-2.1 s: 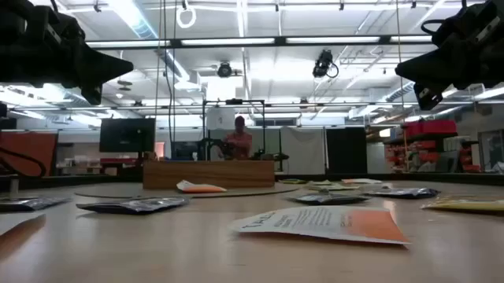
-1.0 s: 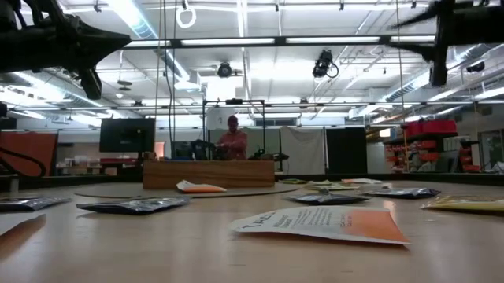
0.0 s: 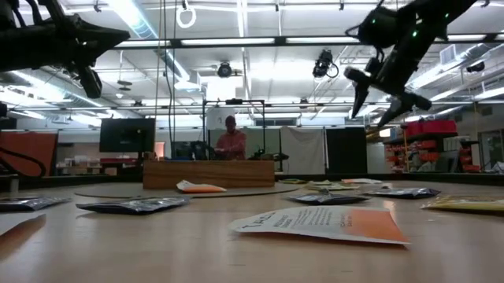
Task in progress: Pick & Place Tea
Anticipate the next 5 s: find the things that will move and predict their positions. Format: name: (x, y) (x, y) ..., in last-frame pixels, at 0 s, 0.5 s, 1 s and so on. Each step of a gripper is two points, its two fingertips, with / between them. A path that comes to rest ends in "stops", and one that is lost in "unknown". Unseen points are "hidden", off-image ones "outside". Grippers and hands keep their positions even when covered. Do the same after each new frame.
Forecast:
white and orange tea packet: (361, 181) (361, 181) (361, 181) (350, 181) (349, 179) (347, 175) (341, 163) (321, 118) (304, 107) (283, 90) (268, 88)
robot's left gripper: (130, 36)/(129, 36) (130, 36)/(129, 36) (130, 37)/(129, 36) (130, 37)/(130, 36) (130, 37)/(130, 37) (130, 37)/(130, 37) (130, 37)/(130, 37) (130, 38)/(130, 37) (131, 43)/(130, 39) (150, 69)/(149, 51) (180, 70)/(183, 48)
robot's right gripper: (351, 120)/(376, 130) (359, 165)/(385, 170) (358, 175)/(381, 180) (352, 180)/(371, 184) (355, 185)/(368, 187) (361, 187)/(361, 187) (353, 157)/(353, 157) (329, 107)/(329, 107) (309, 94)/(309, 94) (287, 75)/(287, 75) (272, 75)/(272, 75)

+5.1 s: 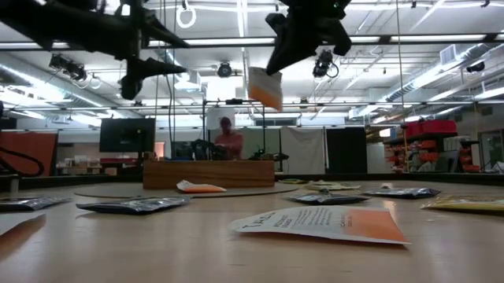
white and orange tea packet: (265, 88) (258, 78) (257, 78) (256, 78) (251, 78) (228, 77) (193, 94) (177, 121) (175, 135) (175, 152) (175, 161)
robot's left gripper: (188, 69)/(192, 47) (232, 60)/(237, 35) (247, 64)/(252, 38) (249, 62)/(251, 54) (249, 57)/(249, 57) (220, 50)/(220, 50) (184, 65)/(184, 65) (171, 102)/(171, 102) (169, 119)/(169, 119) (172, 134)/(172, 134) (171, 146)/(171, 146)
robot's right gripper: (267, 71)/(267, 71) (264, 63)/(264, 63) (263, 61)/(263, 61) (263, 61)/(263, 61) (264, 56)/(262, 56) (279, 15)/(276, 24) (283, 16)/(281, 26) (286, 30)/(285, 42) (286, 35)/(286, 46) (289, 37)/(289, 49) (289, 39)/(289, 50)

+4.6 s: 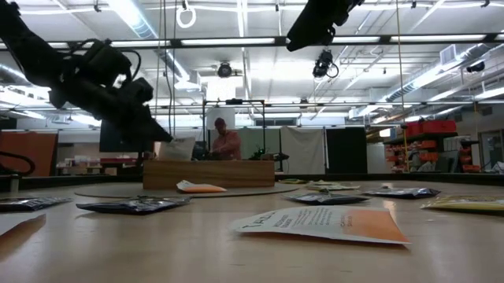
white and orange tea packet: (176, 156) (175, 163) (175, 166) stops
robot's left gripper: (171, 140)/(171, 140) (171, 147)/(171, 147) (169, 149)/(169, 149) (167, 151)/(169, 149) (172, 134)/(177, 128) (179, 91)/(179, 80) (186, 55)/(184, 40) (186, 55)/(184, 40) (186, 61)/(186, 47) (185, 68)/(185, 55) (184, 69)/(185, 56)
robot's right gripper: (289, 38)/(289, 49) (289, 40)/(289, 50) (287, 41)/(288, 51) (286, 42)/(287, 51) (286, 43)/(287, 52) (290, 46)/(291, 57) (321, 49)/(317, 66) (414, 11)/(404, 43) outside outside outside

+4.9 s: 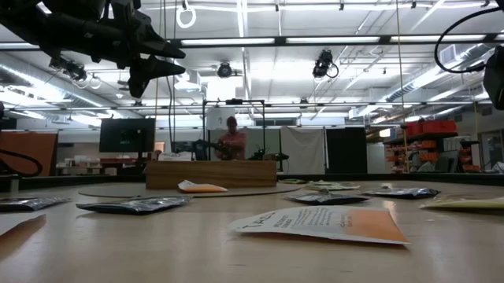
white and orange tea packet: hidden hidden hidden hidden hidden hidden hidden hidden (344, 80) (309, 69) (309, 74)
yellow tea packet: (471, 204) (467, 202) (463, 201) stops
robot's left gripper: (184, 70)/(185, 56) (184, 69)/(185, 55) (184, 69)/(185, 56) (184, 70)/(185, 56) (184, 70)/(185, 56) (184, 71)/(184, 57) (183, 68)/(183, 52) (181, 68)/(183, 50) (203, 73)/(205, 54) (237, 74)/(239, 55) (276, 71)/(279, 50)
robot's right gripper: outside outside outside outside outside outside outside (413, 98)/(413, 98) (335, 83)/(335, 83) (306, 76)/(306, 76) (307, 77)/(307, 77)

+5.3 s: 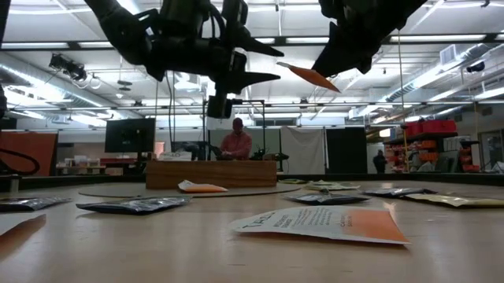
white and orange tea packet: (310, 76) (306, 72) (299, 76) (292, 85) (250, 87) (211, 100) (184, 112) (179, 120) (180, 134) (178, 144) (176, 155)
robot's left gripper: (278, 75)/(282, 55) (278, 75)/(282, 54) (280, 64)/(280, 64) (272, 71)/(272, 70) (233, 70)/(233, 70) (198, 89)/(198, 89) (171, 99)/(171, 99) (172, 104)/(172, 104) (163, 125)/(163, 125) (169, 135)/(169, 135) (169, 147)/(169, 146)
robot's right gripper: (308, 79)/(308, 79) (304, 74)/(304, 74) (300, 68)/(300, 69) (311, 44)/(316, 58) (316, 43)/(322, 58) (331, 33)/(336, 52) (337, 34)/(342, 54) (339, 38)/(344, 57) (339, 42)/(345, 61) stops

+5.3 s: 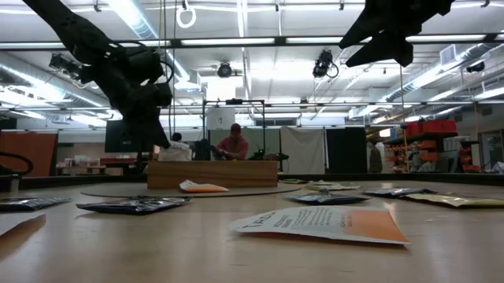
white and orange tea packet: (175, 161) (175, 165) (175, 167) (175, 167) (175, 167) (174, 166) (173, 165) (180, 166) (189, 167) (194, 167) (194, 167)
wooden box: (213, 175) (213, 175) (213, 175) (213, 175) (213, 175) (213, 175) (213, 175) (219, 175) (227, 175) (232, 175) (232, 175)
round flat mat: (191, 190) (191, 190) (191, 190) (191, 190) (191, 190) (191, 190) (191, 190) (197, 190) (203, 189) stops
robot's left gripper: (168, 147)/(169, 146) (167, 145)/(169, 141) (188, 93)/(190, 85) (204, 57)/(204, 44) (197, 59)/(196, 44) (191, 111)/(196, 97) (194, 156)/(202, 145) (190, 166)/(198, 158) (192, 179)/(199, 171) (197, 176)/(203, 170) (198, 180)/(201, 177)
robot's right gripper: (340, 47)/(346, 65) (340, 48)/(347, 65) (350, 60)/(355, 75) (364, 68)/(367, 84) (353, 65)/(356, 83) (352, 67)/(356, 84) (352, 67)/(356, 84) (353, 66)/(356, 84) (352, 66)/(356, 84) (354, 68)/(358, 86) (355, 70)/(359, 87)

